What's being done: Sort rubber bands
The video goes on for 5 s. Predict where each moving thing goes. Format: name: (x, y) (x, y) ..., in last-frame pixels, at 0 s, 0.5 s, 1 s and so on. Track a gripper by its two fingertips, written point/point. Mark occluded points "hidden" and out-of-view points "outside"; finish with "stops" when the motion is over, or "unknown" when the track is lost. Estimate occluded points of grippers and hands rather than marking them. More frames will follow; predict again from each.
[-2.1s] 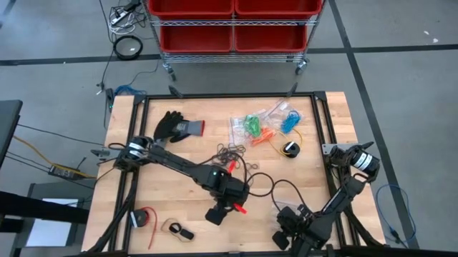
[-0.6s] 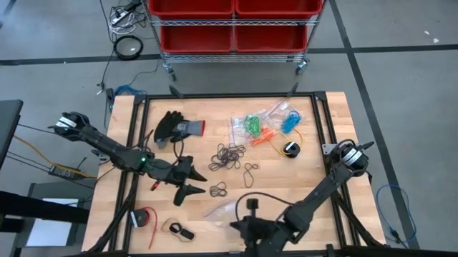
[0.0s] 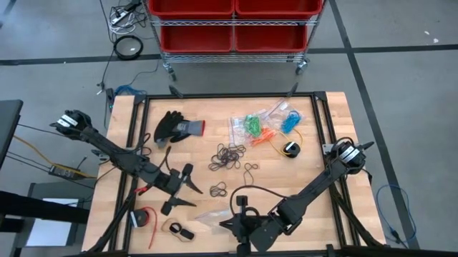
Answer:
robot's left gripper: (202, 195)/(196, 207) (201, 199)/(193, 211) (205, 200)/(199, 211) (207, 201)/(201, 212) (207, 201)/(201, 212) (207, 201)/(201, 212) (207, 201)/(201, 212) (207, 203)/(200, 214) (208, 199)/(202, 210) (210, 193)/(207, 203) (208, 199)/(204, 208)
robot's right gripper: (220, 223)/(220, 223) (217, 220)/(217, 220) (222, 206)/(223, 203) (223, 207)/(225, 198) (223, 204)/(225, 196) (224, 204)/(225, 198) (223, 207)/(223, 207) (224, 209)/(224, 209) (224, 214)/(224, 214) stops

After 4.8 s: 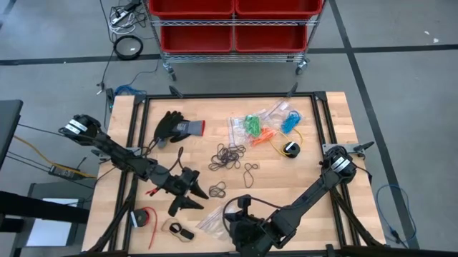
clear plastic zip bag: (219, 222) (218, 220) (218, 219) (218, 218) (218, 217) (217, 214) (217, 212) (217, 211) (220, 215) (223, 220) (225, 224)
robot's left gripper: (208, 199)/(204, 208) (207, 201)/(203, 208) (212, 206)/(208, 213) (212, 207)/(209, 212) (212, 207)/(209, 212) (212, 207)/(212, 208) (212, 207)/(212, 207) (213, 203)/(213, 203) (212, 205)/(212, 205) (210, 202)/(210, 202) (211, 200)/(211, 201)
robot's right gripper: (225, 215)/(225, 215) (225, 214)/(225, 214) (223, 215)/(223, 215) (222, 213)/(222, 213) (220, 208)/(220, 208) (220, 205)/(220, 205) (220, 204)/(220, 204) (224, 201)/(225, 199) (227, 204)/(228, 198) (228, 217)/(228, 211) (230, 216)/(231, 211)

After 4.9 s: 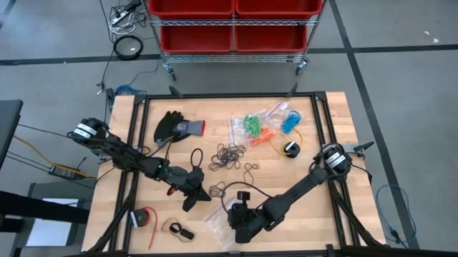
clear plastic zip bag: (225, 223) (225, 224) (226, 222) (227, 215) (228, 211) (226, 208) (223, 203) (223, 204) (213, 200) (202, 202) (204, 203)
robot's left gripper: (211, 200)/(211, 201) (211, 200)/(211, 201) (211, 200)/(211, 201) (213, 203)/(213, 203) (217, 195)/(216, 201) (217, 192)/(216, 201) (216, 199)/(213, 206) (214, 202)/(214, 202) (213, 194)/(213, 194) (208, 201)/(208, 201) (206, 199)/(206, 199)
robot's right gripper: (229, 218)/(230, 212) (231, 211)/(231, 207) (229, 211)/(229, 210) (232, 203)/(232, 203) (232, 202)/(232, 202) (232, 200)/(232, 200) (227, 194)/(227, 194) (229, 201)/(230, 198) (229, 201)/(232, 196) (222, 198)/(224, 192) (213, 201)/(214, 195)

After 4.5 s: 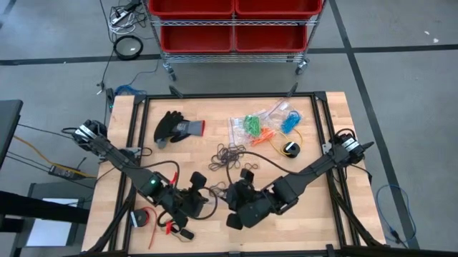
clear plastic zip bag: (202, 202) (204, 203) (206, 204) (208, 206) (210, 206) (215, 202) stops
robot's right gripper: (222, 198)/(224, 192) (213, 201)/(214, 195) (214, 201)/(216, 196) (214, 199)/(215, 194) (216, 203)/(216, 200) (217, 204)/(217, 204) (217, 202)/(217, 202) (221, 199)/(221, 199) (219, 200)/(219, 200) (219, 201)/(220, 200) (221, 203)/(221, 201)

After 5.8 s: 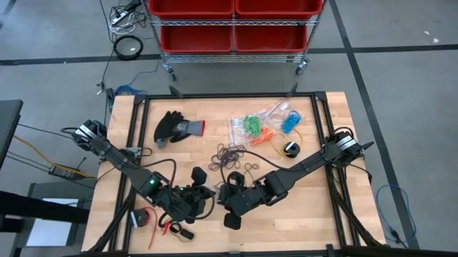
clear plastic zip bag: (217, 198) (216, 194) (216, 193) (216, 192) (216, 192) (218, 193) (219, 193) (219, 194) (219, 194) (220, 192) (220, 189)
robot's left gripper: (215, 194)/(215, 194) (216, 195)/(216, 195) (217, 198)/(217, 198) (219, 195)/(219, 195) (217, 196)/(217, 196) (217, 195)/(217, 197) (219, 200)/(216, 207) (227, 201)/(224, 206) (230, 201)/(228, 206) (229, 197)/(226, 203) (224, 195)/(221, 201)
robot's right gripper: (218, 202)/(218, 200) (223, 200)/(224, 198) (222, 199)/(223, 197) (223, 199)/(223, 198) (222, 197)/(222, 197) (225, 195)/(225, 195) (229, 194)/(229, 194) (226, 195)/(226, 195) stops

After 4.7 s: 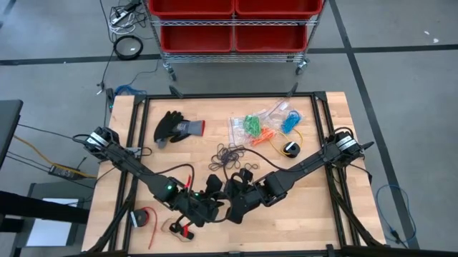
robot's left gripper: (227, 197)/(224, 203) (222, 195)/(220, 200) (224, 206)/(221, 212) (226, 197)/(224, 203) (226, 196)/(224, 201) (219, 200)/(215, 206) (214, 193)/(211, 198) (210, 191)/(206, 197) (214, 184)/(211, 190) (220, 196)/(217, 201) (223, 201)/(219, 206)

